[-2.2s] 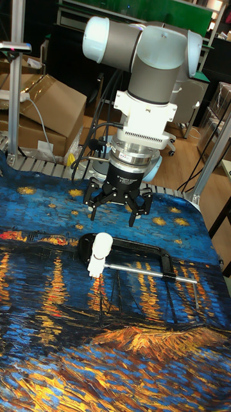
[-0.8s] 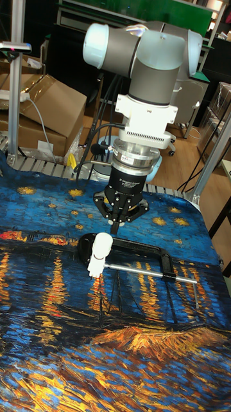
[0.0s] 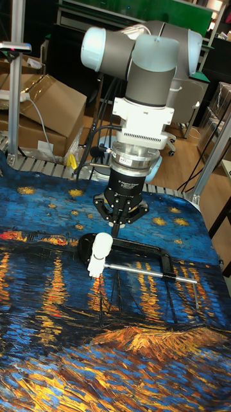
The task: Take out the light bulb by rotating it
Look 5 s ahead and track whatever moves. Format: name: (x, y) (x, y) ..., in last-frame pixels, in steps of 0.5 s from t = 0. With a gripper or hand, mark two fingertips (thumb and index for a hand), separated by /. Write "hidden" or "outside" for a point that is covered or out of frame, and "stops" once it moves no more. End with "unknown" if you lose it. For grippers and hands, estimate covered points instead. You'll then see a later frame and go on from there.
black two-finger gripper: (113, 236)/(116, 236) (113, 237)/(116, 237) (113, 238)/(115, 238) (112, 237)/(115, 238) (111, 232)/(113, 232) (106, 224)/(111, 224) (97, 219)/(109, 220) (95, 214)/(106, 216) (94, 212)/(105, 214) (93, 211)/(105, 213) (94, 211)/(106, 212)

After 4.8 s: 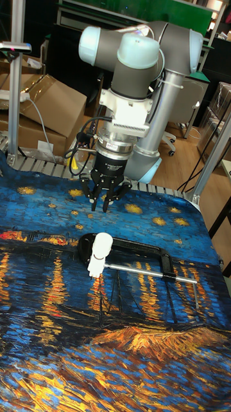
black two-finger gripper: (93, 211)/(104, 212) (96, 210)/(109, 211) (100, 220)/(113, 220) (101, 230)/(115, 231) (95, 235)/(116, 236) (94, 238)/(115, 238) (93, 241)/(114, 240) (91, 245)/(112, 244) (90, 246)/(111, 247) (89, 246)/(110, 248) (87, 246)/(109, 248)

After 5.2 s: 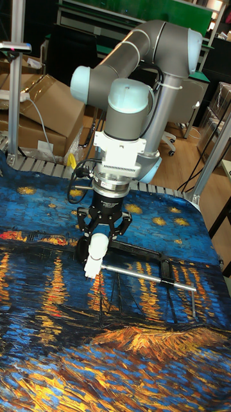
white bulb socket: (93, 267) (92, 267) (92, 268) (92, 268) (92, 268) (92, 268) (92, 268) (91, 268) (89, 269) (89, 270) (89, 271)
black two-finger gripper: (87, 246)/(109, 249) (87, 246)/(109, 249) (87, 246)/(108, 249) (86, 246)/(108, 249) (86, 246)/(108, 249) (87, 248)/(108, 248) (87, 249)/(108, 247) (87, 251)/(107, 246) (87, 251)/(104, 244) (87, 252)/(103, 244) (88, 253)/(102, 244)

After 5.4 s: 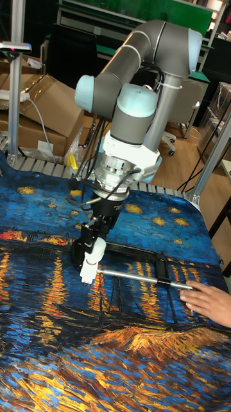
black two-finger gripper: (88, 253)/(101, 243) (90, 256)/(100, 245) (85, 256)/(96, 244) (78, 253)/(91, 241) (79, 246)/(97, 238) (80, 238)/(103, 235) (81, 236)/(107, 236) (82, 241)/(108, 242) (83, 247)/(109, 248) (83, 249)/(109, 251) (83, 251)/(108, 253)
hand on the left: (204, 290)/(186, 283) (204, 289)/(186, 282) (204, 289)/(187, 282) (205, 290)/(187, 282) (205, 290)/(187, 282) (205, 290)/(187, 282) (205, 290)/(187, 282) (204, 289)/(187, 282) (204, 289)/(187, 282) (190, 280)/(174, 281) (177, 275)/(159, 280)

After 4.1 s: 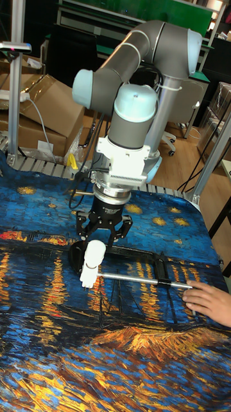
white light bulb: (95, 253) (95, 253) (95, 254) (95, 255) (95, 257) (96, 258) (96, 257) (96, 257) (96, 252) (95, 245) (95, 245)
white bulb socket: (89, 276) (89, 276) (89, 276) (89, 277) (89, 278) (90, 279) (90, 278) (90, 278) (90, 273) (90, 265) (90, 265)
black C-clamp: (127, 268) (127, 268) (127, 268) (127, 269) (127, 269) (127, 269) (127, 269) (127, 269) (128, 266) (129, 262) (129, 262)
black two-finger gripper: (84, 248)/(109, 249) (83, 250)/(108, 251) (83, 251)/(107, 253) (84, 253)/(107, 254) (84, 256)/(107, 255) (85, 256)/(107, 254) (85, 251)/(106, 248) (83, 239)/(104, 238) (83, 232)/(104, 233) (84, 234)/(105, 235) (85, 238)/(107, 238)
hand on the left: (204, 289)/(187, 282) (187, 277)/(171, 281) (174, 276)/(156, 280) (168, 276)/(147, 279) (168, 276)/(148, 277) (169, 276)/(149, 277) (169, 276)/(149, 276) (169, 276)/(149, 276) (168, 274)/(149, 274) (167, 272)/(148, 272) (167, 272)/(147, 273)
hand on the right: outside outside outside (164, 273)/(153, 273) (163, 272)/(154, 273) (162, 272)/(154, 273) (162, 272)/(154, 273) (162, 272)/(154, 273) (161, 270)/(154, 271) (160, 269)/(154, 269) (160, 269)/(154, 269)

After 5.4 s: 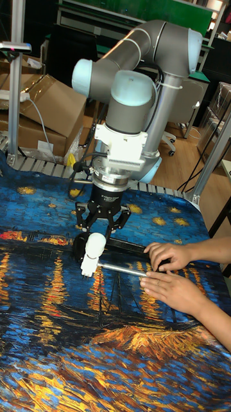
white light bulb: (95, 245) (95, 245) (95, 246) (95, 246) (95, 246) (96, 247) (97, 249) (97, 251) stops
white bulb socket: (90, 265) (90, 265) (90, 265) (90, 265) (90, 265) (90, 267) (90, 269) (90, 271) stops
black two-finger gripper: (86, 240)/(108, 241) (86, 243)/(107, 245) (85, 244)/(106, 246) (85, 245)/(106, 247) (85, 245)/(106, 247) (86, 247)/(106, 247) (88, 249)/(107, 247) (89, 251)/(107, 247) (91, 254)/(107, 246) (92, 256)/(105, 245) (92, 256)/(104, 245)

